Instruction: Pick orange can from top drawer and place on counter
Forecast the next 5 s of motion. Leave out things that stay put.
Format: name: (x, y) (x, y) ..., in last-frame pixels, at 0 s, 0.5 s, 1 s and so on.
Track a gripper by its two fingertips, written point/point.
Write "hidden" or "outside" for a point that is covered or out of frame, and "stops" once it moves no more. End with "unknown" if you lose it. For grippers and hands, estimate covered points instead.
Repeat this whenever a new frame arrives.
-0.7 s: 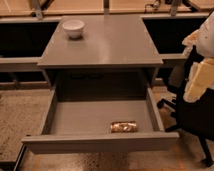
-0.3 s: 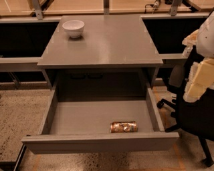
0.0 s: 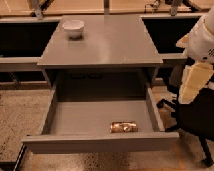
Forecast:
robot gripper with yellow fingers: (184, 102)/(181, 92) (170, 102)/(168, 93) (164, 104)/(163, 94) (150, 106)/(149, 96) (142, 107)/(141, 98) (137, 109)/(136, 100) (131, 111)/(131, 102) (127, 115)/(127, 106) (124, 120)/(125, 111) (122, 127)/(123, 116) (121, 131)/(122, 120)

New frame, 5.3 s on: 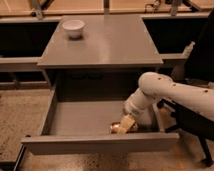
orange can: (124, 128) (125, 125) (127, 122) (128, 112) (130, 97) (135, 84) (139, 71) (140, 59) (136, 51) (130, 42) (126, 38)
robot gripper with yellow fingers: (120, 134)/(122, 122) (121, 132)/(123, 120) (121, 130)/(125, 118) (123, 119)/(126, 108) (125, 104)/(128, 92) (129, 91)/(132, 79) (133, 78)/(136, 66) (134, 67)/(137, 55) (130, 59)/(132, 46) (125, 50)/(127, 38) (121, 45)/(123, 33)

